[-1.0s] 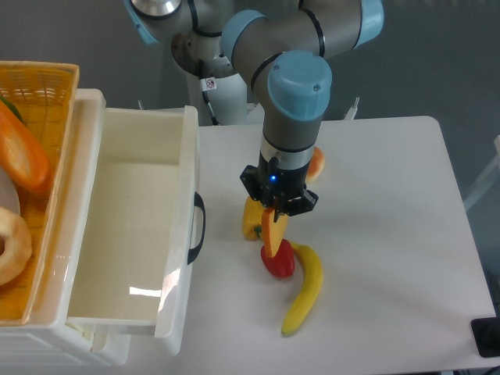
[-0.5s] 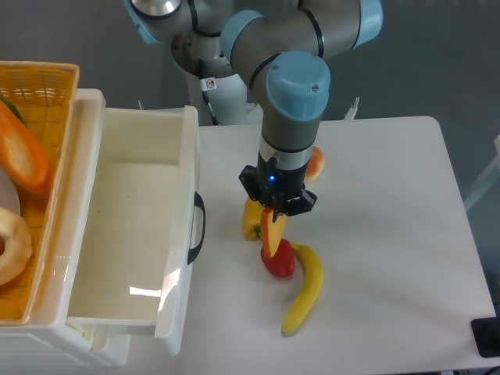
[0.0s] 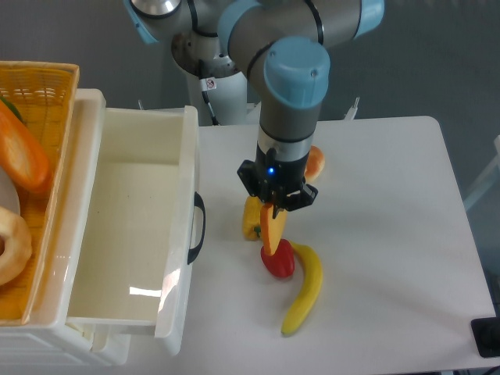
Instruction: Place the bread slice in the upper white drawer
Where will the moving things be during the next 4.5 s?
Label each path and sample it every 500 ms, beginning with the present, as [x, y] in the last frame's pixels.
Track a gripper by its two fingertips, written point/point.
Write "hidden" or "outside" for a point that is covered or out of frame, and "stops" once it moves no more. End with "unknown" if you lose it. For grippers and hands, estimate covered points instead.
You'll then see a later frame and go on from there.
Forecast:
orange-yellow bread slice: [272, 227] [262, 201] [245, 172] [214, 148] [178, 143] [150, 157] [150, 188] [161, 207] [164, 211] [164, 211]
gripper: [275, 214]/[275, 214] [268, 187]/[268, 187] [246, 163]/[246, 163] [213, 130]/[213, 130] [176, 125]/[176, 125] [149, 148]/[148, 148] [149, 169]/[125, 161] [160, 171]/[116, 157] [229, 171]/[171, 158] [295, 182]/[239, 177]

